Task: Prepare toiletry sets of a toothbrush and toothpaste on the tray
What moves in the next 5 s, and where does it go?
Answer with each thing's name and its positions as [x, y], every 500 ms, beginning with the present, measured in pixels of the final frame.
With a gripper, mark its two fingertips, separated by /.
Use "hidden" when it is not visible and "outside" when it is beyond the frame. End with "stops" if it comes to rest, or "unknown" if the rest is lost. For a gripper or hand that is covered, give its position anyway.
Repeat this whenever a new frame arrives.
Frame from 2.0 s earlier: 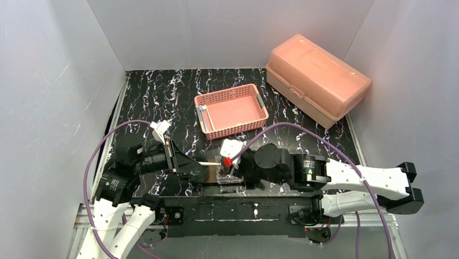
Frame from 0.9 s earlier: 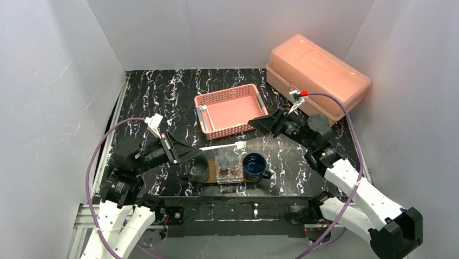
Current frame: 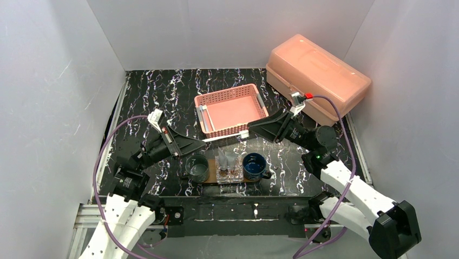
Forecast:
white toothbrush: [224, 137] [224, 135] [225, 134] [225, 136] [226, 139] [226, 141] [225, 146] [236, 147] [226, 164] [229, 170] hidden
robot's left gripper: [204, 144]/[204, 144] [204, 143]/[204, 143] [204, 143]/[204, 143] [204, 144]/[204, 144] [203, 145]/[204, 145] [202, 148]/[205, 147] [190, 147]/[200, 149] [185, 152]/[198, 153] [183, 154]/[197, 156] [182, 156]/[197, 158] [181, 159]/[197, 161]
robot's right gripper: [250, 126]/[248, 123] [246, 130]/[244, 128] [242, 133]/[241, 131] [241, 133]/[240, 132] [242, 135]/[241, 134] [244, 137]/[244, 135] [246, 141]/[247, 138] [251, 141]/[253, 139] [236, 156]/[237, 153] [231, 165]/[234, 161] [242, 166]/[245, 161]

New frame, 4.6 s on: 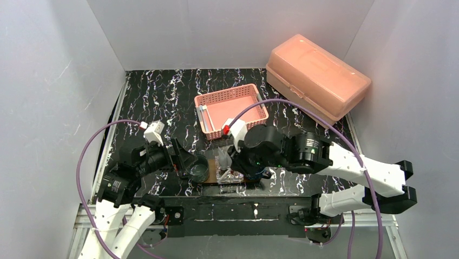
robot's right gripper: [231, 166]/[234, 162] [242, 165]/[246, 161] [242, 166]/[246, 162] [239, 168]/[243, 164] [239, 170]/[243, 167] [239, 170]/[243, 167] [240, 170]/[243, 167] [240, 171]/[244, 167] [241, 171]/[244, 168] [241, 171]/[246, 167] [240, 169]/[246, 163]

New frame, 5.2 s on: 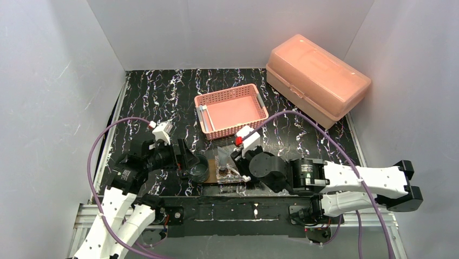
robot's right gripper: [231, 156]/[241, 148] [223, 125]/[233, 118] [216, 117]/[226, 111] [213, 122]/[223, 117] [211, 126]/[221, 121] [212, 128]/[221, 123] [217, 126]/[219, 125] [217, 126]/[219, 125] [219, 117]/[219, 117] [216, 120]/[222, 116] [216, 126]/[223, 121]

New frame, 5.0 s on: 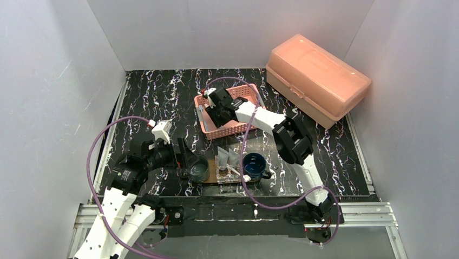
white toothbrush: [214, 117] [214, 117] [214, 117] [214, 117] [215, 110] [217, 97] [217, 95] [221, 116] [223, 146] [220, 162] [215, 172]
robot's left gripper: [182, 156]/[198, 158] [182, 156]/[198, 158] [182, 156]/[198, 158] [182, 156]/[198, 158] [182, 156]/[198, 158] [182, 156]/[199, 158] [184, 156]/[199, 160] [189, 155]/[201, 164] [191, 159]/[198, 175] [193, 164]/[197, 182] [194, 168]/[196, 180]
robot's right gripper: [216, 124]/[223, 120] [216, 127]/[222, 123] [218, 125]/[220, 123] [219, 124]/[221, 122] [220, 115]/[222, 113] [222, 103]/[224, 102] [224, 105]/[226, 103] [232, 130]/[233, 128] [234, 160]/[234, 158] [227, 182]/[226, 179] [223, 185]/[222, 183]

